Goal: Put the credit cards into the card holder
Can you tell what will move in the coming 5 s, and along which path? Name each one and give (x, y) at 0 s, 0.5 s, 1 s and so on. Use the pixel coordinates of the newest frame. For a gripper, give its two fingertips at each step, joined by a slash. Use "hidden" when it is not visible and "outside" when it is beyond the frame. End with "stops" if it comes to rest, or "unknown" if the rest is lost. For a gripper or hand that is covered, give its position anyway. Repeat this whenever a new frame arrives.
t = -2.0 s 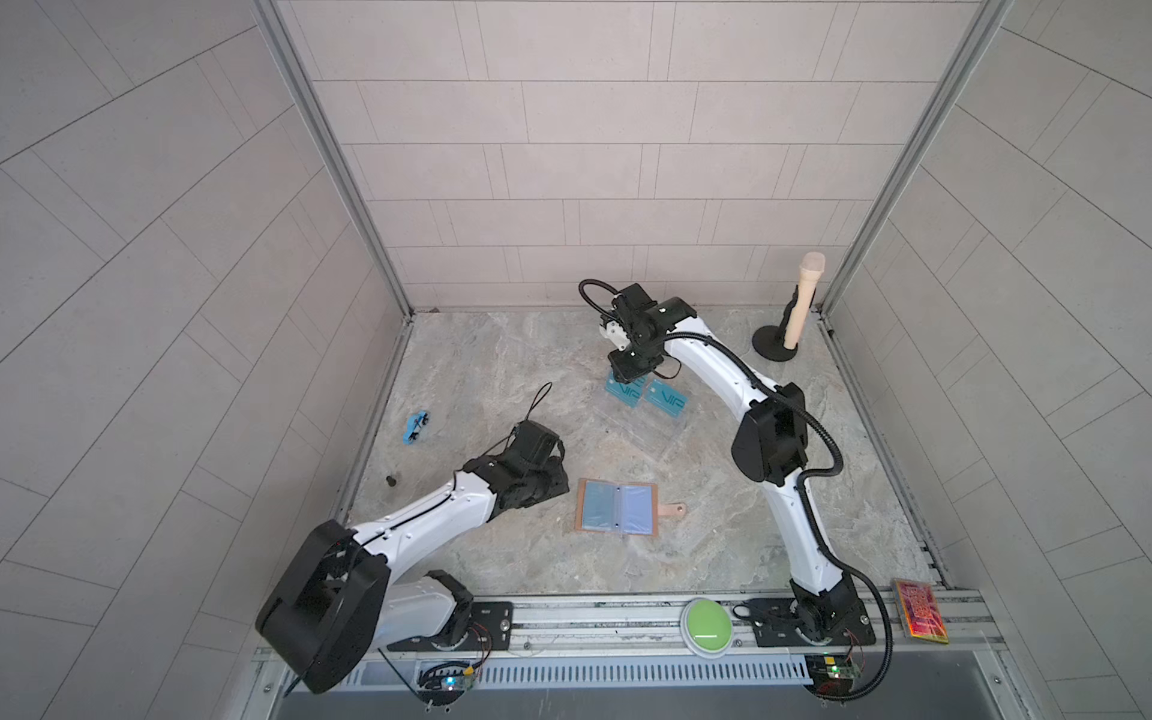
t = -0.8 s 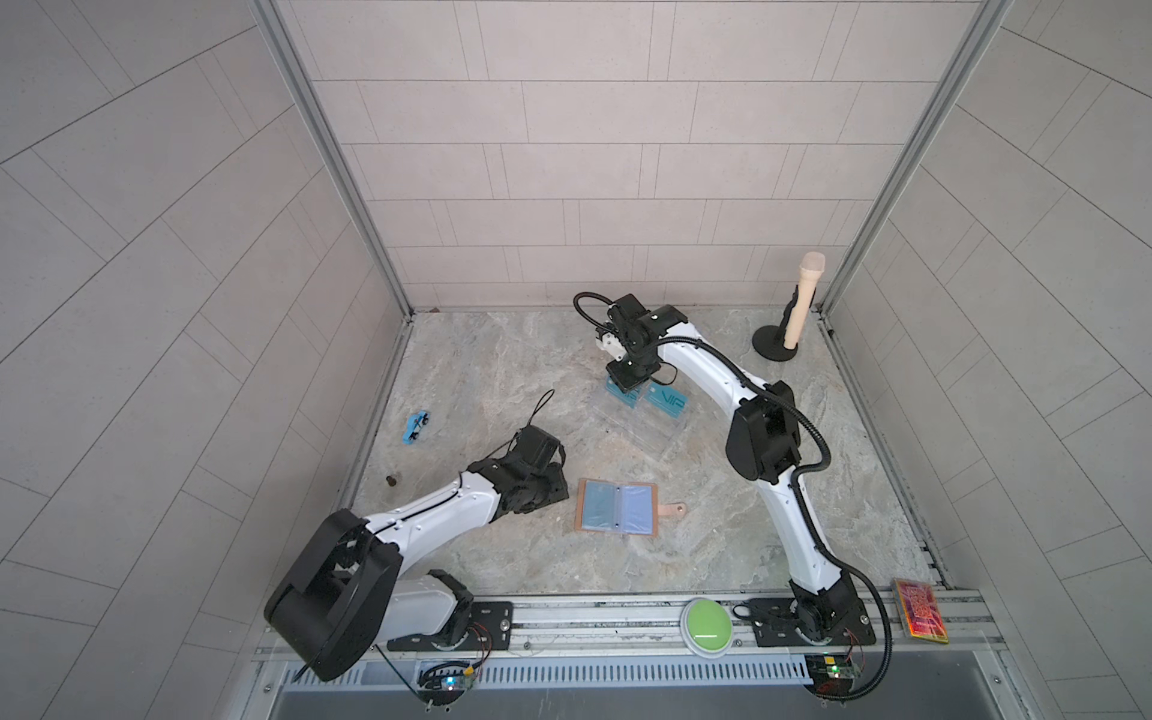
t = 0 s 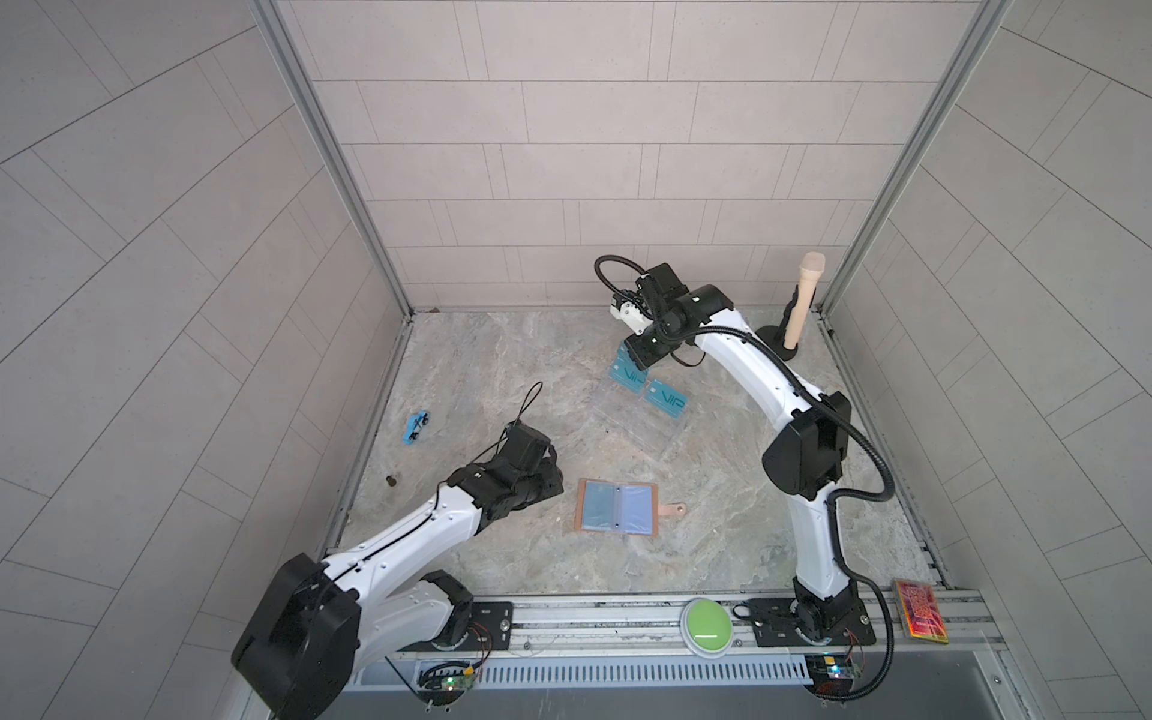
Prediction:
teal credit card: (628, 362) (634, 428) (636, 497) (632, 510) (632, 513) (632, 510) (630, 512) (628, 513) (625, 510) stops
left gripper: (560, 493)/(554, 488) (565, 490)/(560, 484) (580, 499)/(576, 493) (586, 503)/(582, 498) stops
right gripper: (635, 364)/(641, 367) (634, 423)/(635, 428) (636, 490)/(638, 495) (634, 503)/(636, 508) (632, 506)/(634, 511) (632, 503)/(634, 508) (630, 505)/(632, 510) (628, 505)/(630, 511) (625, 503)/(627, 509) stops

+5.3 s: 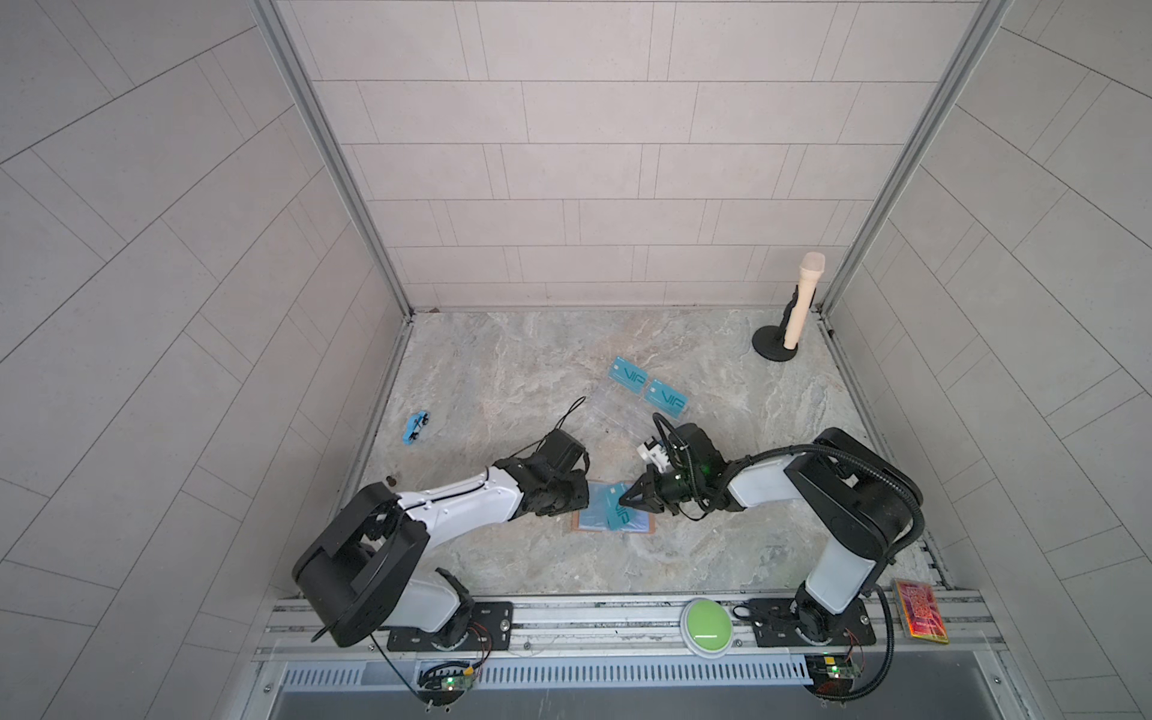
right gripper: (617, 499)/(619, 504) (615, 498)/(616, 503) (612, 497)/(614, 502) (616, 495)/(617, 500) (610, 495)/(612, 500) (607, 497)/(608, 502) (604, 503)/(607, 508) (601, 511)/(607, 518) stops

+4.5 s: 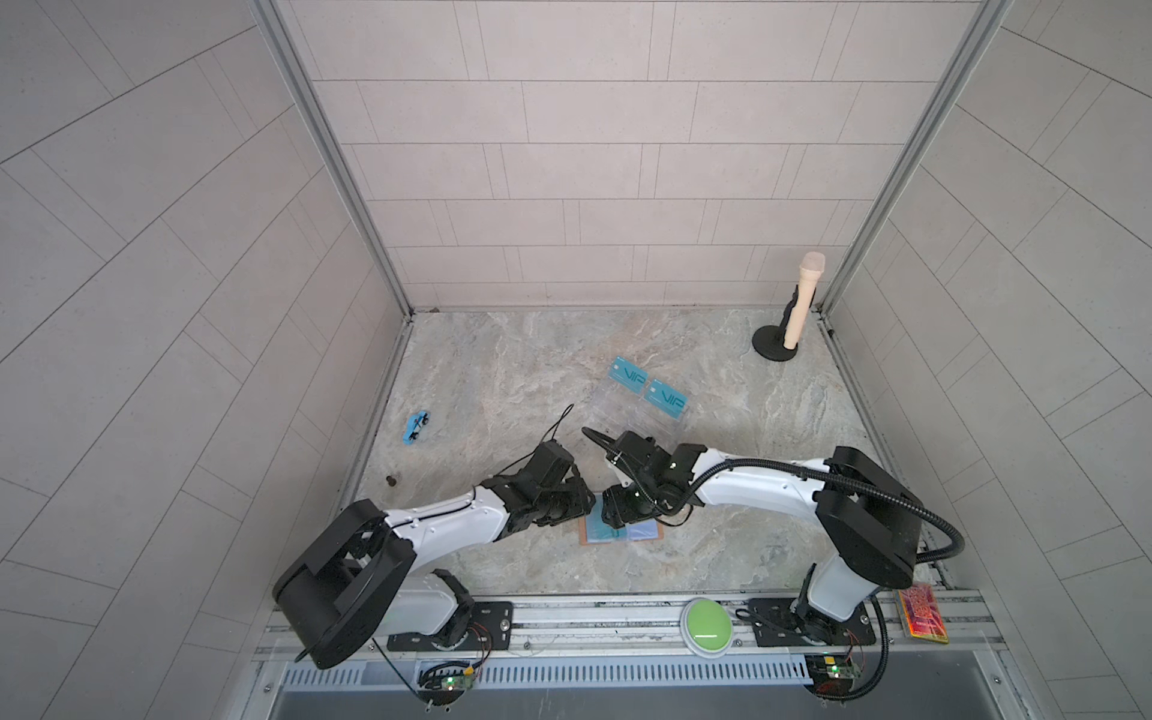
teal credit card: (605, 517) (601, 517) (598, 518) (598, 518) (599, 518) (600, 518) (605, 518) (610, 515) (600, 513) (580, 513) hidden
right gripper: (603, 518)/(610, 526) (598, 518)/(605, 526) (593, 521)/(602, 529) (605, 519)/(614, 528) (618, 518)/(627, 527) (619, 519)/(628, 527) (617, 520)/(626, 527) (621, 520)/(630, 528) (628, 518)/(637, 527) stops

